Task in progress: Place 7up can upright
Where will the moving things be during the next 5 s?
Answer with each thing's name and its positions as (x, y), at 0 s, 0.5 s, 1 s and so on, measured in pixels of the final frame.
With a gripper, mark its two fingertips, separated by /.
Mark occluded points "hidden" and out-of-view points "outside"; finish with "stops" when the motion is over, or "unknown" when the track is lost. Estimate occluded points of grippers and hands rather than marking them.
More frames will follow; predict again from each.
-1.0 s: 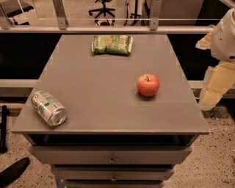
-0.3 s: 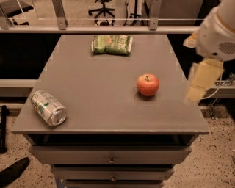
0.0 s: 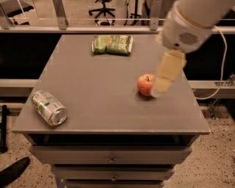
silver and green 7up can: (48, 108) (48, 108) (48, 108) (48, 108) (48, 108) (48, 108) (48, 108) (48, 108) (48, 108) (55, 98) (57, 82)
robot gripper with yellow fingers: (156, 95)/(156, 40) (105, 89)/(116, 37) (57, 95)/(87, 47) (35, 106)/(78, 68) (24, 113)/(74, 77) (17, 117)/(72, 82) (18, 118)/(72, 84) (21, 118)/(72, 85) (26, 116)/(70, 87) (41, 104)/(66, 87) (43, 86)/(66, 71)

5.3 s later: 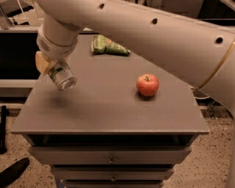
silver and green 7up can: (58, 71) (56, 61) (53, 50) (48, 50) (46, 54) (51, 56) (56, 62) (55, 67) (56, 73) (54, 75) (51, 77)
robot gripper with yellow fingers: (43, 74)/(66, 60) (37, 59)/(58, 45) (30, 43)/(49, 30) (24, 43)/(46, 28) (22, 47)/(46, 30) (31, 50)/(51, 34) (39, 57)/(56, 41) (38, 63)/(55, 47) (39, 70)/(55, 53) (38, 81)/(60, 56) (36, 92)/(65, 59)

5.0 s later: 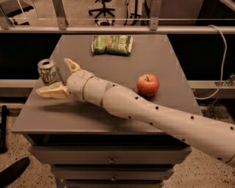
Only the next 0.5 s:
robot gripper with yellow fingers: (36, 92)/(65, 59) (48, 98)/(83, 59)

